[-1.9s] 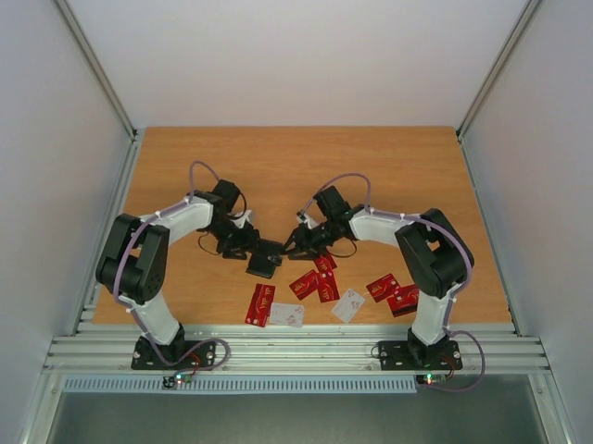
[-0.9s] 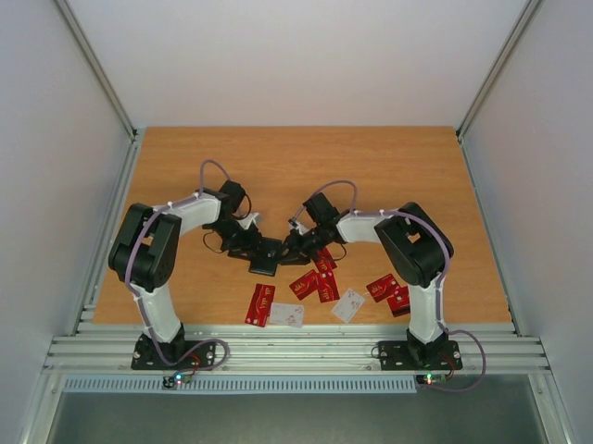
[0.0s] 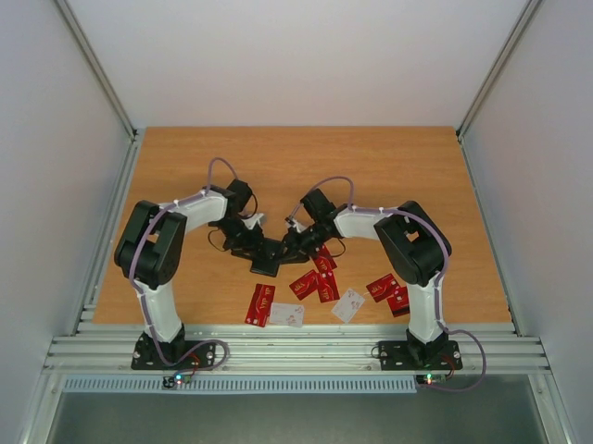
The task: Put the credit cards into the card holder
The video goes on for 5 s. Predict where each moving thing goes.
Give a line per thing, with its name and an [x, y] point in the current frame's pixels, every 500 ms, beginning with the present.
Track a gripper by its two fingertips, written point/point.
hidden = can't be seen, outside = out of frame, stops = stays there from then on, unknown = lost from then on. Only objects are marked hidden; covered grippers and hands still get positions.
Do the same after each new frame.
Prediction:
robot's right gripper: [274, 260]/[279, 262] [274, 259]/[278, 261] [271, 258]/[275, 260] [277, 253]/[282, 255] [277, 258]/[282, 260] [272, 256]/[276, 258] [271, 257]/[274, 258] [269, 257]/[273, 258] [265, 262]/[268, 263] [261, 261]/[266, 262] [275, 250]/[278, 251]

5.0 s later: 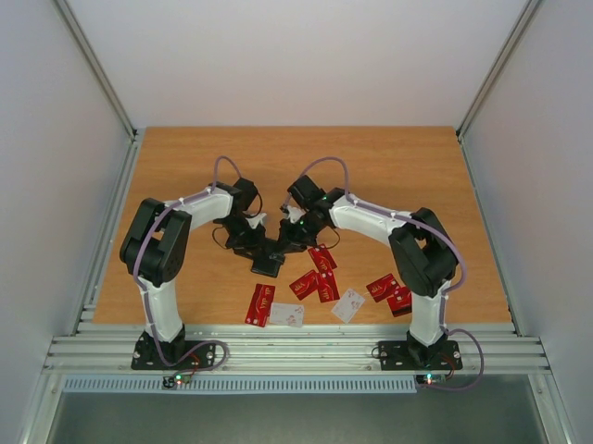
robot's right gripper: [275, 252]/[279, 252] [275, 259]/[279, 260] [272, 257]/[276, 257] [269, 256]/[273, 256] [269, 256]/[272, 257] [266, 260]/[269, 260] [269, 262]/[273, 263] [275, 250]/[280, 251] [275, 252]/[280, 253] stops

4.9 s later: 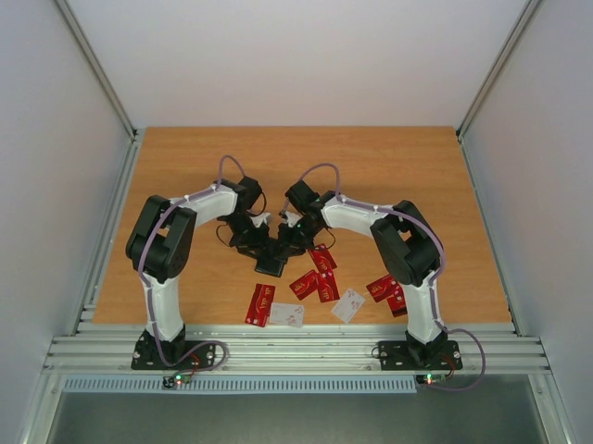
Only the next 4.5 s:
robot's left gripper: [260, 258]/[268, 258] [260, 258]/[268, 258] [260, 258]/[268, 258] [259, 259]/[267, 258] [259, 259]/[268, 258] [259, 260]/[269, 258] [244, 259]/[259, 258] [237, 241]/[255, 239] [208, 197]/[241, 194] unknown
robot's right gripper: [274, 256]/[279, 257] [274, 256]/[278, 257] [274, 257]/[277, 257] [273, 257]/[274, 257] [273, 259]/[274, 259] [274, 259]/[274, 259] [268, 259]/[269, 259] [258, 252]/[265, 249] [272, 188]/[306, 176] unknown

